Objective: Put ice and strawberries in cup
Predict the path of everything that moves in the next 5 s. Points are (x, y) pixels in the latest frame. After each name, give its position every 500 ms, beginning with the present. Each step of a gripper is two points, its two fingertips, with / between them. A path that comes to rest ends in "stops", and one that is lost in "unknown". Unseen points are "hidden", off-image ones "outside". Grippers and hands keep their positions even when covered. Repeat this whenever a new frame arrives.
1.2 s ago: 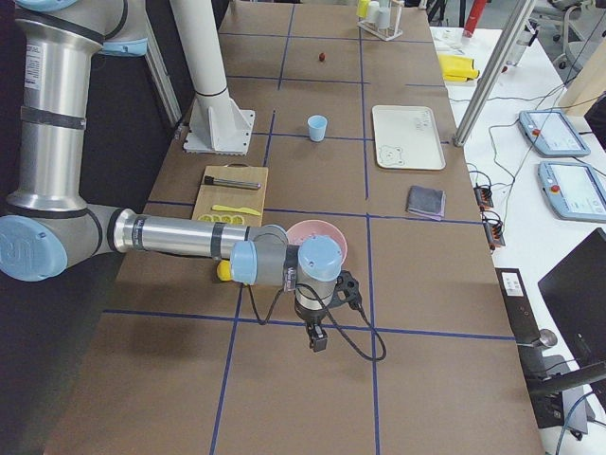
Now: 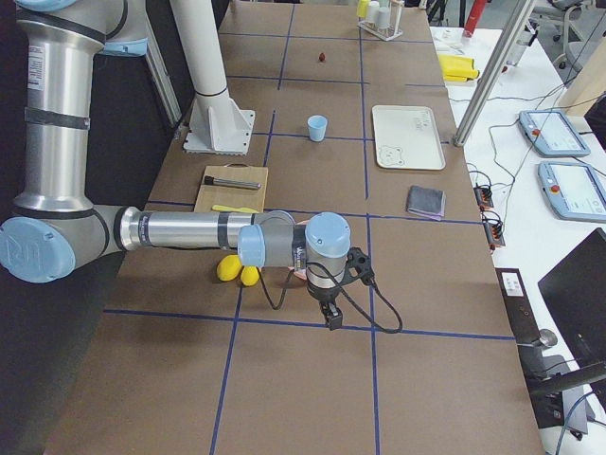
clear ice cube: hidden hidden hidden (312, 262) (312, 262) (312, 262) (312, 262) (312, 261) (317, 224) (323, 179) (328, 136)
robot's right gripper: (316, 293)/(330, 324) (321, 269)/(336, 298) (317, 244)/(329, 272) (311, 239)/(318, 265) (308, 245)/(314, 268) (306, 244)/(312, 266) (307, 250)/(311, 264) (309, 254)/(311, 260) (323, 228)/(324, 234) (334, 177)/(335, 182) (325, 130)/(326, 135)

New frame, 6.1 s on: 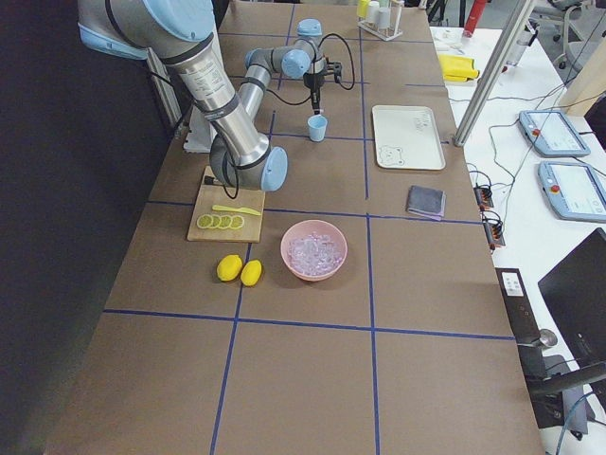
robot's right gripper: (317, 111)/(317, 115) (317, 119)/(317, 122) (316, 113)/(317, 124) (325, 106)/(325, 121) (336, 123)/(341, 141) (340, 162)/(350, 182) (331, 203)/(343, 227) (324, 212)/(335, 237) (325, 220)/(333, 245) (322, 230)/(329, 254) (320, 235)/(327, 258)

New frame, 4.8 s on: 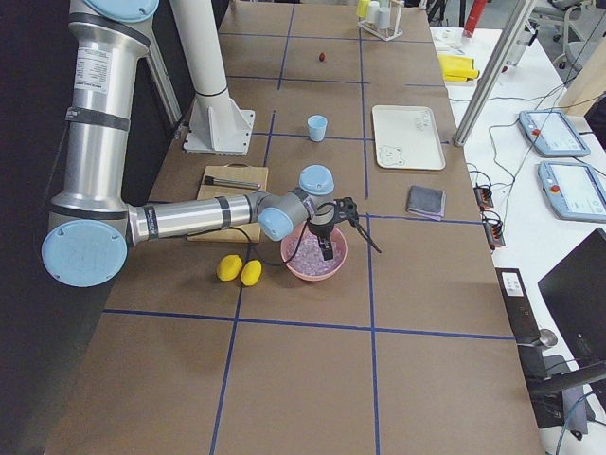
clear ice cube: (328, 257) (327, 254) (327, 251) (326, 235) (332, 206) (336, 168) (327, 132) (324, 128) (320, 123) (317, 119) hidden
robot's right gripper: (320, 235)/(327, 258) (320, 237)/(326, 257) (322, 244)/(324, 250) (322, 231)/(324, 237) (328, 203)/(330, 209) (336, 162)/(337, 167) (323, 124)/(324, 128) (319, 107)/(319, 111) (318, 112)/(318, 116) (318, 111)/(318, 120) (320, 106)/(321, 121)

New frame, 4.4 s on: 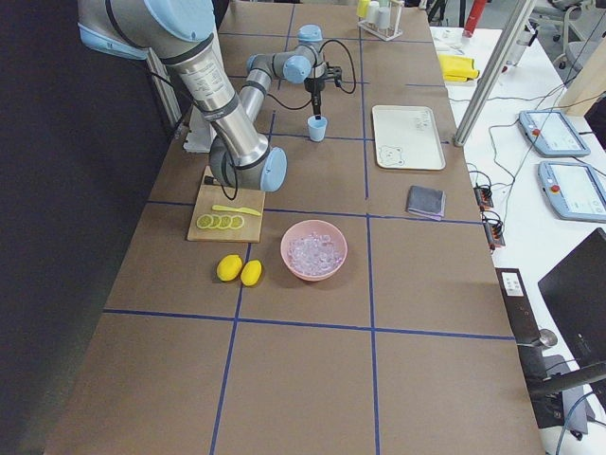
robot's right gripper: (318, 112)/(318, 119) (319, 106)/(320, 120) (325, 119)/(328, 135) (327, 152)/(334, 170) (317, 194)/(325, 216) (309, 210)/(315, 234) (312, 221)/(318, 246) (308, 226)/(314, 248) (310, 227)/(315, 246) (310, 230)/(315, 248) (308, 232)/(313, 248)

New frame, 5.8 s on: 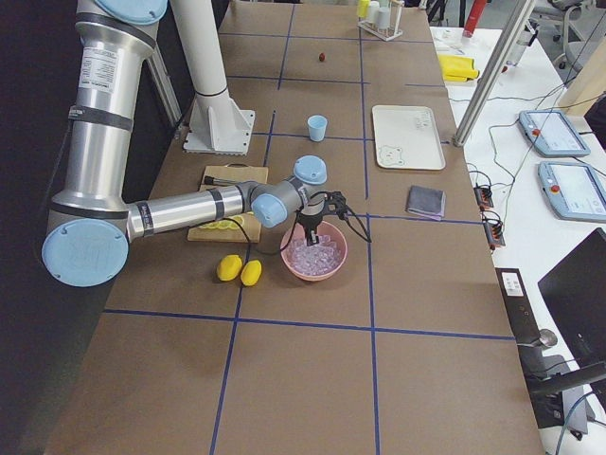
clear ice cube: (313, 244) (319, 216) (325, 189) (328, 163) (324, 142) (320, 121) (317, 110) hidden hidden hidden hidden
robot's right gripper: (309, 239)/(310, 244) (316, 225)/(318, 231) (328, 183)/(329, 188) (326, 157)/(327, 162) (317, 121)/(318, 125) (316, 105)/(316, 109) (319, 112)/(319, 116) (319, 115)/(319, 120) (320, 105)/(320, 119) (341, 109)/(343, 124) (351, 139)/(359, 158)

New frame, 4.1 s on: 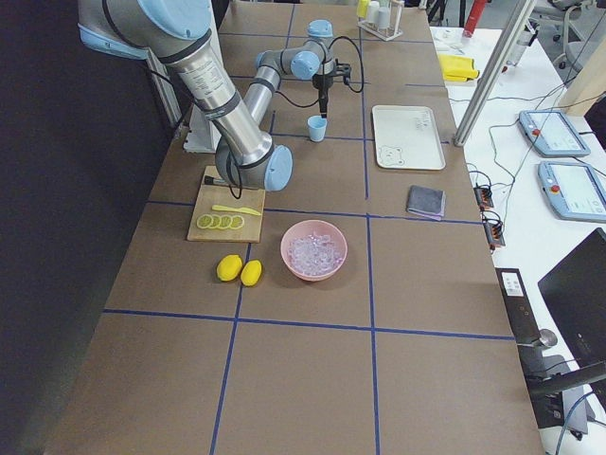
robot's left gripper: outside outside outside outside outside/(343, 2) outside/(344, 4) (346, 4)/(342, 12) (337, 23)/(334, 32) (330, 41)/(328, 50) (325, 50)/(322, 59) (324, 55)/(321, 62)
robot's right gripper: (325, 103)/(325, 118) (346, 116)/(350, 132) (350, 152)/(360, 171) (345, 203)/(359, 226) (323, 253)/(333, 283) (300, 277)/(306, 310) (295, 286)/(299, 321) stops

